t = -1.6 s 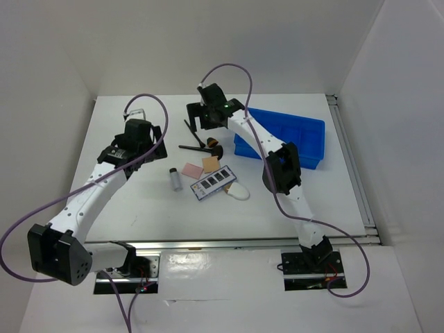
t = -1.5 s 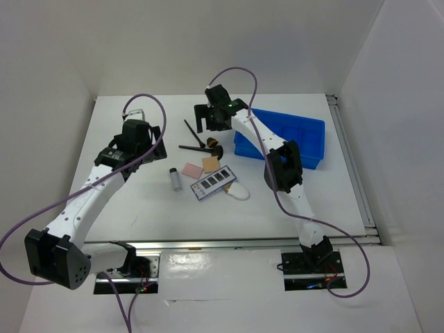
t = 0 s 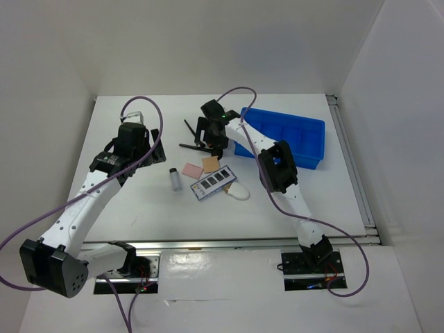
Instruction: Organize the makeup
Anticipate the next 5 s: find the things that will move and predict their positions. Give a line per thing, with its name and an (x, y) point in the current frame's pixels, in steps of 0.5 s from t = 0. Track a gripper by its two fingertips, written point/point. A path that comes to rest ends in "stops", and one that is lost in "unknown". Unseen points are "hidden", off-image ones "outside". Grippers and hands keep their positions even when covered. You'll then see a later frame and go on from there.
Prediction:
short gold kabuki brush: (212, 142) (210, 142) (209, 141) hidden hidden (207, 142) (207, 142) (206, 142) hidden (212, 142) (211, 162)
robot's left gripper: (137, 158)/(161, 153) (138, 159)/(162, 154) (138, 160)/(162, 155) (140, 161)/(164, 156) (140, 161)/(164, 157) (141, 162)/(165, 158) stops
robot's right gripper: (198, 145)/(216, 149) (197, 139)/(215, 143) (201, 137)/(218, 139) (202, 141)/(213, 141) (199, 142)/(214, 140) (200, 140)/(212, 138) (200, 139)/(211, 137) (198, 140)/(208, 139) (199, 138)/(205, 137) (199, 119)/(206, 119) (204, 155)/(217, 153)

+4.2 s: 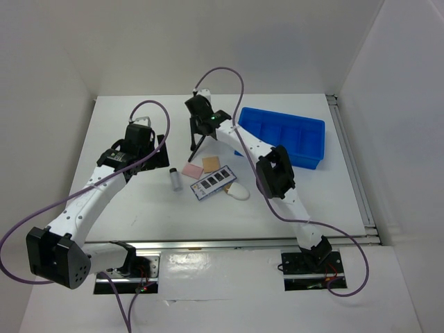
short gold kabuki brush: hidden (212, 142) (211, 178) (204, 178) (205, 179) (205, 179) (206, 178) (216, 164) (245, 131) (249, 130) (249, 138)
large black powder brush: (201, 143) (207, 146) (206, 152) (206, 152) (206, 152) hidden hidden (206, 152) stops
robot's left gripper: (142, 164)/(165, 160) (142, 164)/(165, 160) (144, 164)/(167, 161) (144, 165)/(168, 162) (144, 165)/(167, 162) (143, 165)/(167, 162) (143, 165)/(166, 162) (141, 165)/(165, 162) (146, 164)/(170, 161) (152, 163)/(175, 161) (149, 158)/(172, 155)
robot's right gripper: (198, 128)/(205, 127) (203, 137)/(210, 135) (201, 154)/(218, 152) (206, 170)/(224, 166) (193, 180)/(211, 175) (196, 179)/(209, 176) (199, 177)/(206, 175) (203, 159)/(211, 158) (241, 129)/(248, 129) (241, 119)/(257, 121) (222, 119)/(235, 119)

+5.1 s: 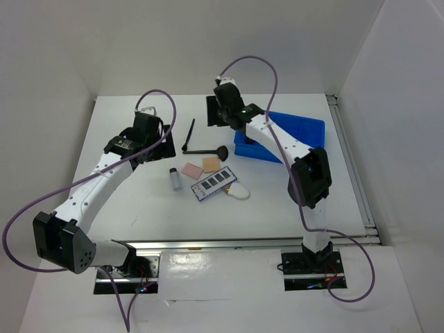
thin black makeup brush: (188, 135) (188, 135) hidden hidden (198, 107) (245, 114) (244, 127) stops
robot's left gripper: (147, 155)/(171, 151) (133, 152)/(158, 144) (134, 158)/(158, 150) (134, 158)/(158, 152) (134, 158)/(159, 152) (139, 157)/(164, 151) (139, 157)/(164, 151) (139, 157)/(164, 152) (138, 158)/(162, 153) stops
robot's right gripper: (210, 120)/(224, 119) (188, 134)/(204, 133) (177, 141)/(187, 138) (186, 138)/(188, 137) (204, 109)/(205, 109) (245, 117)/(247, 117) (243, 119)/(257, 123) (241, 116)/(244, 116) (215, 119)/(229, 115) (201, 152)/(213, 141) (203, 150)/(209, 144)

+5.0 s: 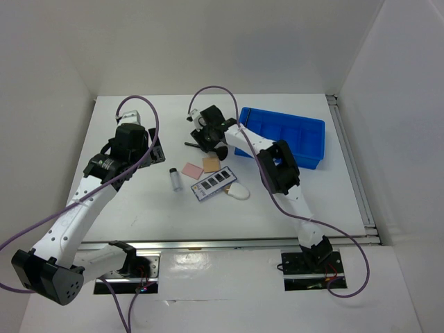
large black powder brush: (207, 149) (207, 142) (227, 115) (244, 116) (249, 127) (249, 128) hidden (249, 128) stops
robot's right gripper: (203, 150)/(209, 144) (202, 140)/(204, 138) (236, 98)/(238, 99) (247, 108)/(250, 109) (244, 117)/(259, 122) (248, 110)/(248, 110) (220, 147)/(235, 145) (235, 169)/(246, 173) (233, 172)/(243, 177) (228, 175)/(235, 178) (227, 169)/(227, 169)

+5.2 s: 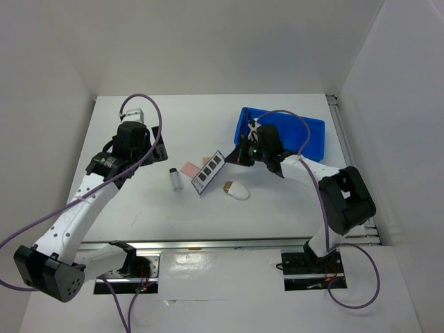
eyeshadow palette: (209, 172) (238, 136) (264, 117) (274, 117) (275, 119) (271, 127) (273, 129) (273, 128) (272, 128) (273, 125) (273, 113)
robot's right gripper: (225, 160)/(225, 160) (230, 118)/(230, 118) (271, 97)/(271, 97) (278, 104)/(278, 104) (278, 115)/(278, 115) (271, 111)/(283, 117) (270, 120)/(284, 126) (274, 123)/(285, 129) (272, 126)/(284, 132) (276, 128)/(276, 128) (276, 110)/(276, 110)

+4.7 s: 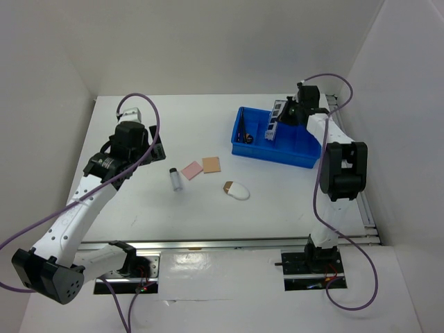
eyeshadow palette: (275, 120) (269, 115) (259, 129) (260, 130) (259, 135) stops
white tube with gold cap: (237, 191) (237, 191) (237, 191) (237, 191) (237, 191) (237, 191) (237, 191) (239, 189) (247, 175) (274, 131) (276, 136)
robot's left gripper: (136, 155)/(161, 149) (137, 155)/(161, 149) (137, 155)/(161, 149) (137, 155)/(161, 149) (136, 154)/(161, 149) (136, 155)/(161, 149) (136, 155)/(161, 149) (136, 155)/(161, 149) (137, 154)/(161, 149) (142, 156)/(166, 151) (147, 159)/(171, 155)
robot's right gripper: (277, 120)/(277, 120) (267, 117)/(267, 117) (264, 133)/(264, 133) (256, 130)/(268, 132) (231, 143)/(248, 137) (225, 196)/(239, 182) (230, 199)/(244, 185) (232, 189)/(243, 181) (235, 177)/(248, 170) (266, 125)/(281, 126) (273, 133)/(287, 134)

